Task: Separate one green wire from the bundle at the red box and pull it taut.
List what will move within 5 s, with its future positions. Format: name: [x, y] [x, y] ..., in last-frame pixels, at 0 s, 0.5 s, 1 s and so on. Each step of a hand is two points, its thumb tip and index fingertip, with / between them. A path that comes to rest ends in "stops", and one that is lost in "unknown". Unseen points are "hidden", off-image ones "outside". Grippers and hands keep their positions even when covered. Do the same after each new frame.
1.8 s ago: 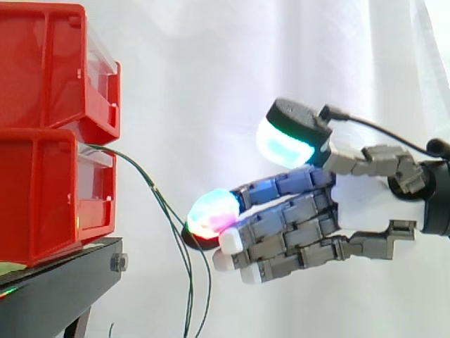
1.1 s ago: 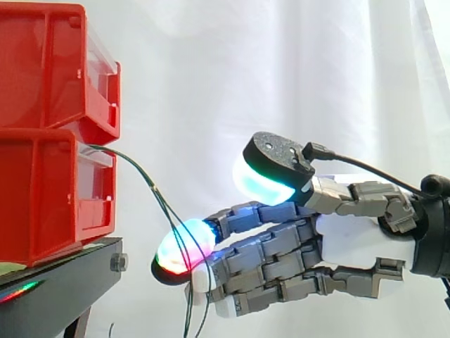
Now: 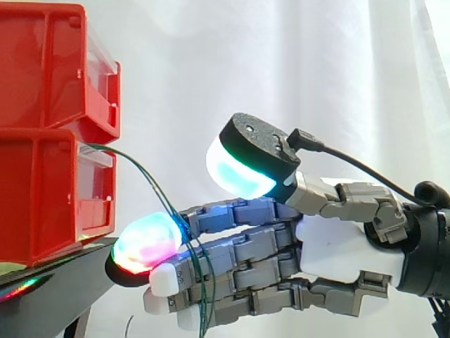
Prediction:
green wire with yellow tag: [186, 227] [204, 223] [221, 218] [238, 213] [264, 177] [262, 160] [276, 145] [283, 120] [274, 127] [273, 112] [272, 111]
long plain green wire: [176, 219] [191, 212] [206, 204] [220, 197] [247, 171] [250, 160] [272, 151] [290, 131] [283, 136] [287, 129] [286, 127]
plain green wire: [176, 223] [189, 216] [202, 210] [214, 204] [247, 176] [256, 167] [278, 156] [283, 134] [269, 145] [274, 137] [272, 139]
five-fingered robot hand: [213, 161]/[119, 253] [213, 163]/[135, 237] [213, 164]/[150, 221] [213, 165]/[166, 206] [226, 136]/[195, 168] [217, 123]/[199, 151] [247, 123]/[227, 134] [238, 83]/[237, 116] [242, 101]/[238, 120] [246, 77]/[238, 108] [247, 82]/[238, 108]

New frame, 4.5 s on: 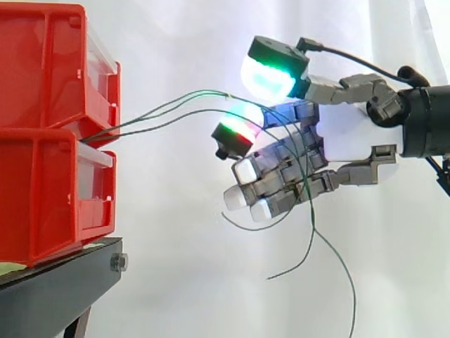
green wire with yellow tag: [273, 112] [272, 111] [272, 110] [271, 109] [271, 109] [277, 108] [283, 102] [286, 97] [280, 104] [274, 111] [271, 110]
long plain green wire: [287, 129] [286, 127] [285, 126] [283, 124] [284, 124] [229, 181] [201, 195] [188, 195] [187, 197] stops
plain green wire: [274, 137] [272, 139] [271, 141] [266, 142] [269, 144] [222, 187] [197, 198] [184, 199] stops
five-fingered robot hand: [246, 77]/[238, 108] [247, 82]/[238, 108] [248, 87]/[238, 108] [242, 83]/[238, 107] [240, 83]/[237, 105] [247, 82]/[236, 100] [250, 73]/[239, 96] [252, 65]/[243, 95] [253, 69]/[244, 105] [254, 72]/[246, 114] [252, 71]/[243, 114]

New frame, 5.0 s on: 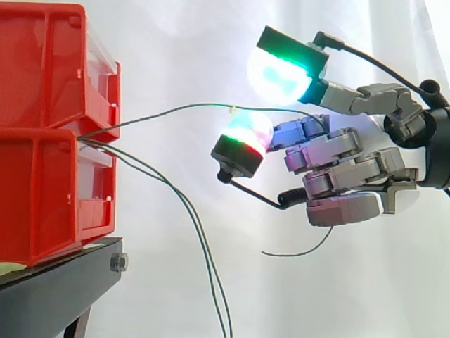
green wire with yellow tag: [271, 110] [265, 98] [260, 86] [261, 84] [268, 104] [276, 129] [282, 148] [286, 161] stops
five-fingered robot hand: [252, 71]/[243, 114] [244, 68]/[239, 98] [239, 58]/[236, 84] [237, 57]/[237, 83] [242, 76]/[243, 103] [249, 102]/[250, 128] [254, 122]/[257, 148] [258, 136]/[262, 161] stops

